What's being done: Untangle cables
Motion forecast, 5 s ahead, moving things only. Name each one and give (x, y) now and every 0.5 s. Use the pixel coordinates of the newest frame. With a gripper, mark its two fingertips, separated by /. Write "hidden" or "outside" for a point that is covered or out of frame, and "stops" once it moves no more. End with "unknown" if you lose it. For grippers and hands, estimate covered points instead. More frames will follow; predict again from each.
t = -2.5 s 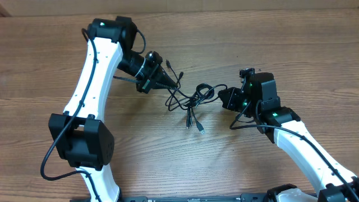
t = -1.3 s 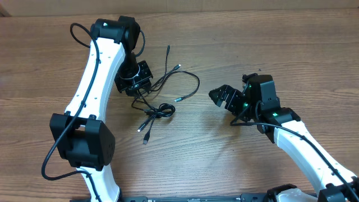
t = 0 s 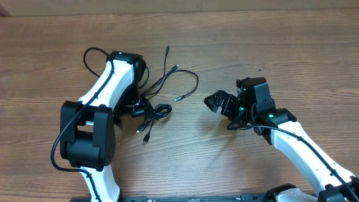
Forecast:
robot's left gripper: (122, 129)/(145, 122) (126, 127)/(148, 120) (132, 120)/(148, 115) (136, 88)/(157, 85) (134, 83)/(161, 81) stops
robot's right gripper: (206, 101)/(225, 112) (206, 102)/(225, 112) (206, 101)/(225, 112) (208, 104)/(228, 113) (191, 106)/(211, 96) (171, 120)/(183, 100) (167, 116)/(174, 95) (162, 111)/(168, 92) (162, 108)/(166, 95) (162, 110)/(162, 109) (167, 103)/(167, 103)

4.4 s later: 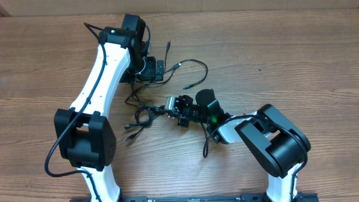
tangled black cables: (157, 94) (158, 93) (189, 71) (193, 72) (198, 72) stops
robot's left gripper: (135, 81)/(161, 79) (135, 81)/(161, 79) (135, 80)/(161, 79) (135, 80)/(161, 79) (135, 80)/(161, 79) (135, 80)/(161, 79) (147, 84)/(172, 87) (159, 96)/(182, 101) (161, 90)/(184, 95) stops
robot's right gripper: (162, 108)/(162, 108) (163, 109)/(163, 109) (194, 84)/(194, 84) (204, 92)/(207, 91) (192, 98)/(215, 88) (193, 101)/(216, 91) (193, 104)/(216, 95) stops

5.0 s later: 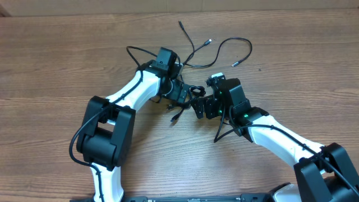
tangled black cables: (198, 72) (194, 70) (193, 68) (196, 67) (187, 66) (179, 77) (182, 76) (181, 76) (181, 78) (186, 87) (179, 88)
robot's left gripper: (161, 90)/(184, 96) (164, 90)/(176, 94) (170, 92)/(170, 92) (180, 98)/(180, 98) (164, 77)/(164, 77) (157, 91)/(157, 91) (162, 90)/(163, 90) (163, 88)/(163, 88) (163, 85)/(163, 85) (161, 89)/(162, 89) (156, 91)/(156, 91)
robot's right gripper: (193, 102)/(215, 95) (194, 102)/(215, 95) (194, 102)/(215, 95) (190, 103)/(211, 98) (171, 106)/(183, 100) (171, 93)/(175, 91) (176, 84)/(180, 87) (182, 72)/(183, 73) (184, 77)/(184, 77) (202, 90)/(202, 90) (202, 80)/(213, 87)

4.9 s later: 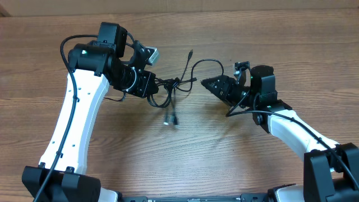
tangled black cables: (178, 88) (179, 88) (191, 98) (191, 95) (191, 93) (191, 92) (192, 90) (194, 93) (196, 96) stops
robot's left gripper: (156, 90)/(156, 90) (162, 89)/(162, 89) (173, 92)/(173, 92) (170, 87)/(170, 87) (165, 88)/(166, 88) (142, 77)/(162, 91) (131, 65)/(154, 80) (124, 59)/(149, 74) (153, 53)/(169, 82) (173, 66)/(181, 98) (170, 74)/(183, 98)
robot's right gripper: (203, 82)/(212, 89) (199, 74)/(207, 76) (201, 93)/(201, 85) (202, 97)/(200, 87) (201, 89)/(201, 89) (201, 89)/(201, 89) (201, 88)/(201, 88) (201, 88)/(201, 88) (201, 85)/(201, 85) (197, 88)/(197, 88) (196, 88)/(196, 88)

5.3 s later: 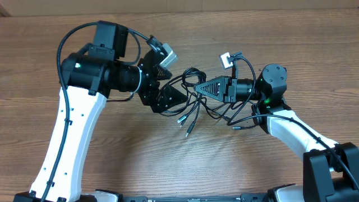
robot's left gripper: (171, 78)/(186, 99) (173, 77)/(190, 94) (179, 83)/(197, 91) (183, 76)/(196, 81) (187, 76)/(193, 78) (191, 76)/(192, 77) (186, 77)/(191, 78) (182, 78)/(188, 78) (180, 84)/(184, 84) (166, 81)/(187, 82) (170, 91)/(195, 86)

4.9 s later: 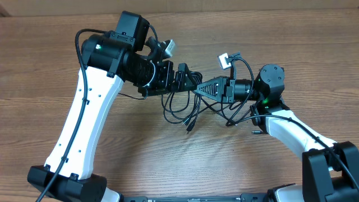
tangled black cables: (195, 99) (195, 99) (195, 99) (195, 99) (195, 97) (195, 95) (194, 92) stops
robot's left gripper: (170, 91)/(195, 86) (163, 89)/(191, 80) (168, 93)/(196, 79) (168, 95)/(194, 78) (168, 93)/(191, 77) (168, 91)/(191, 75) (175, 82)/(190, 71) (182, 78)/(186, 75) (184, 75)/(184, 75) (182, 69)/(182, 69) (179, 74)/(179, 75)
robot's right gripper: (195, 88)/(195, 88) (195, 88)/(195, 88) (195, 88)/(195, 88) (195, 88)/(195, 88) (195, 86)/(195, 86) (195, 83)/(195, 83) (196, 81)/(196, 81) (196, 82)/(196, 82) (195, 82)/(195, 82) (196, 85)/(195, 86) (195, 88)/(195, 88)

